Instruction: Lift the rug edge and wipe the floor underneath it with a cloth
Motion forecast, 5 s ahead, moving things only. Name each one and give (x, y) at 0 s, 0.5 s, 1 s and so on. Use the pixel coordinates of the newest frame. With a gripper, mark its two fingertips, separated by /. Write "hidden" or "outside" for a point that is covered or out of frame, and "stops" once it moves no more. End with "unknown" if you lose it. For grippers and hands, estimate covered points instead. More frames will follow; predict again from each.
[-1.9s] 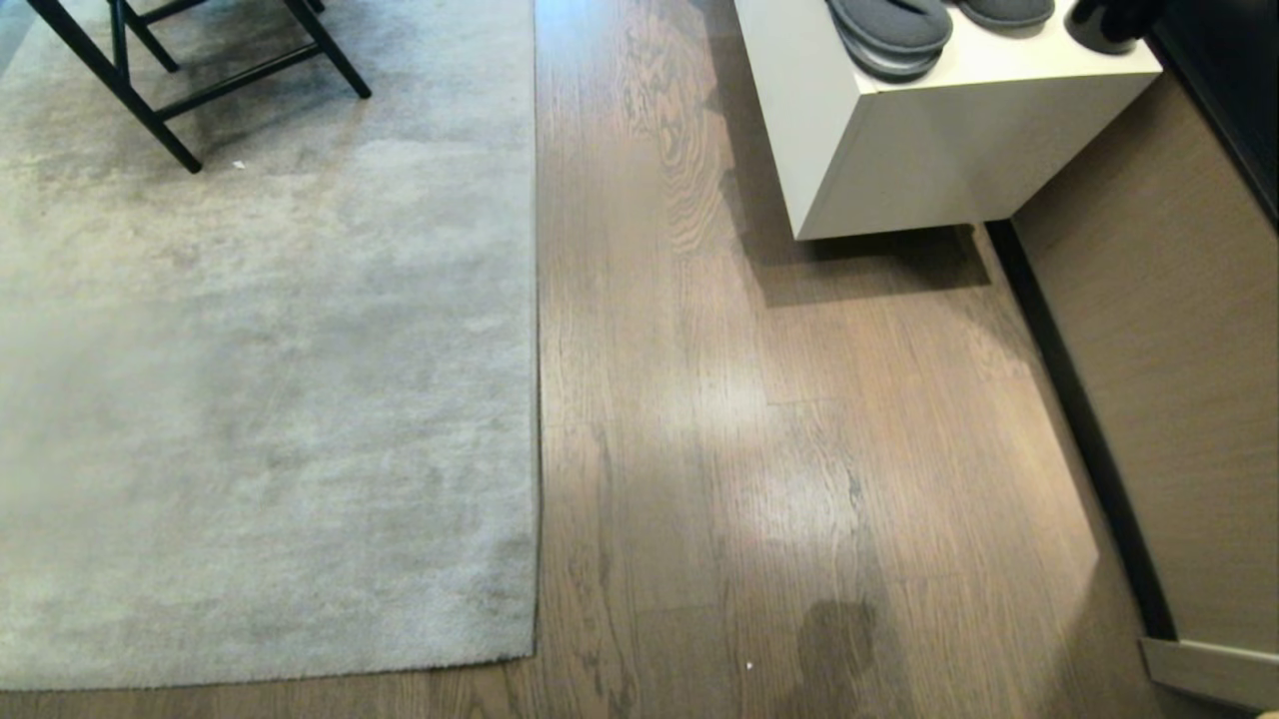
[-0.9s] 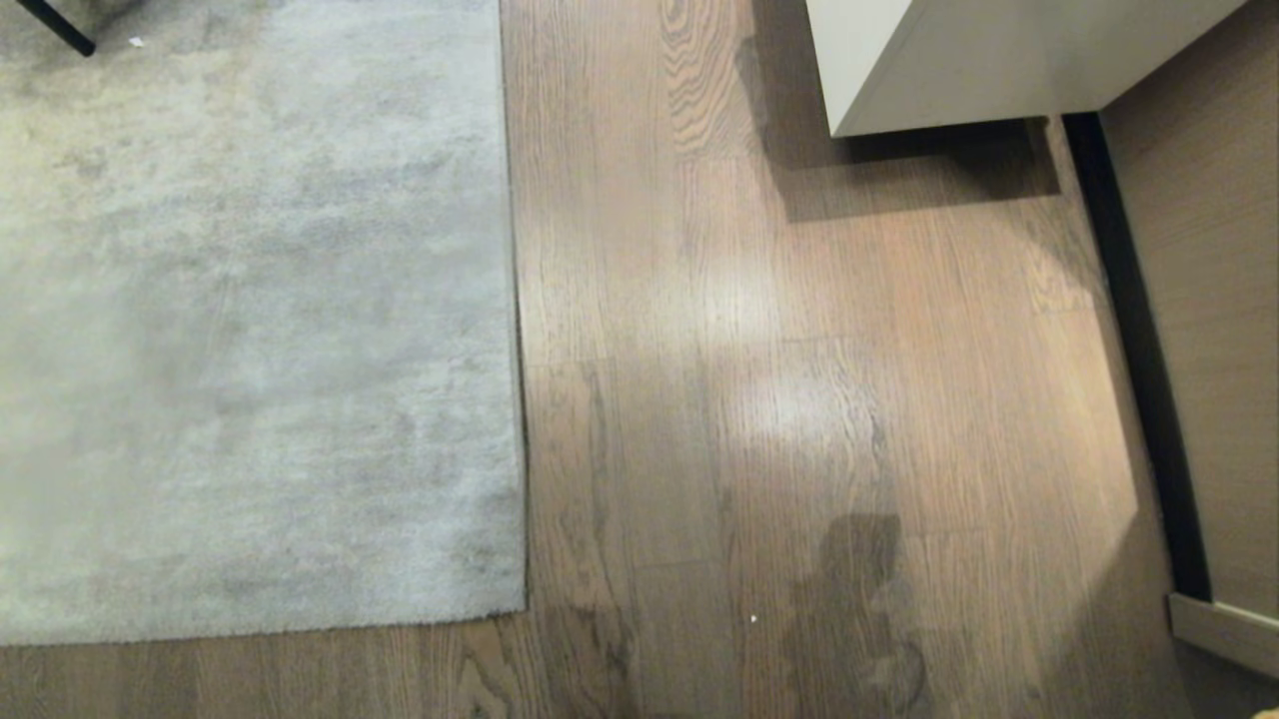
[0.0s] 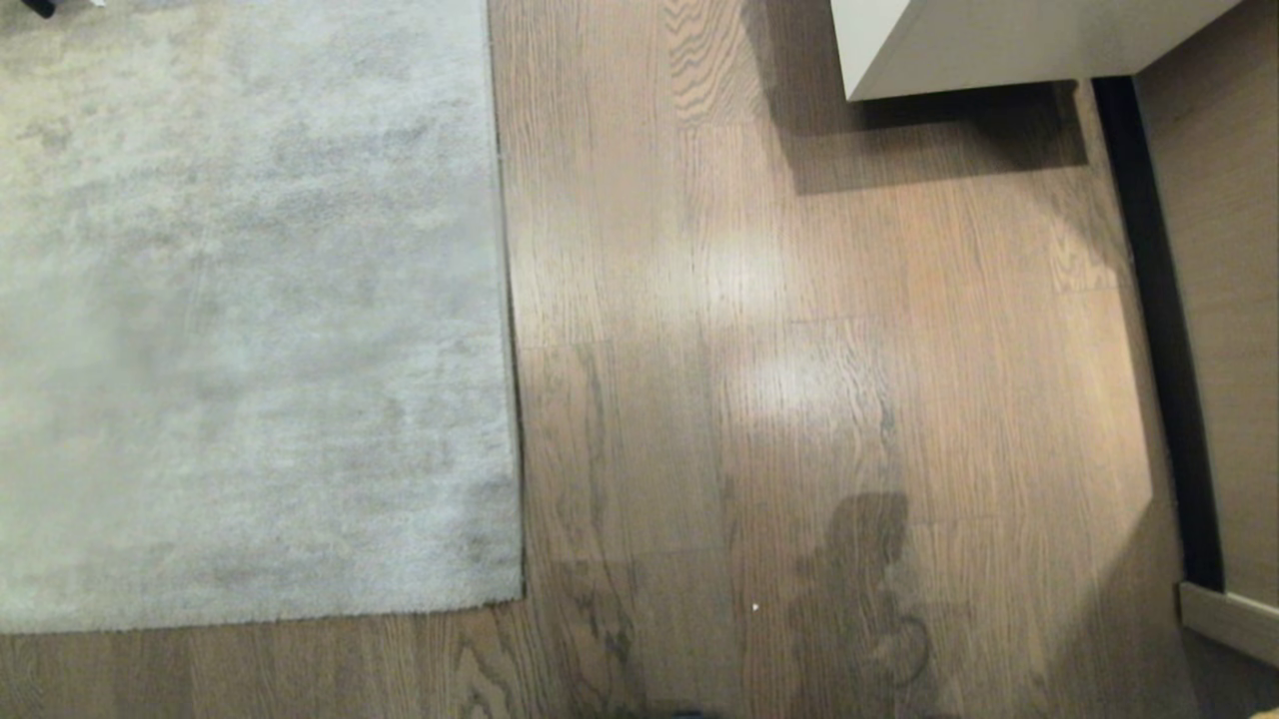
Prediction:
orange cloth: hidden hidden hidden hidden hidden (1106, 478) (1052, 449) (997, 421) (979, 388) (994, 361) (1003, 352)
robot's right gripper: outside outside outside outside (1199, 569)/(1220, 564) (1078, 495)/(1096, 492) (1004, 486)/(1019, 483) (966, 448)/(979, 446) (976, 409)/(989, 408) (998, 375)/(1012, 375) (991, 369)/(1031, 368)

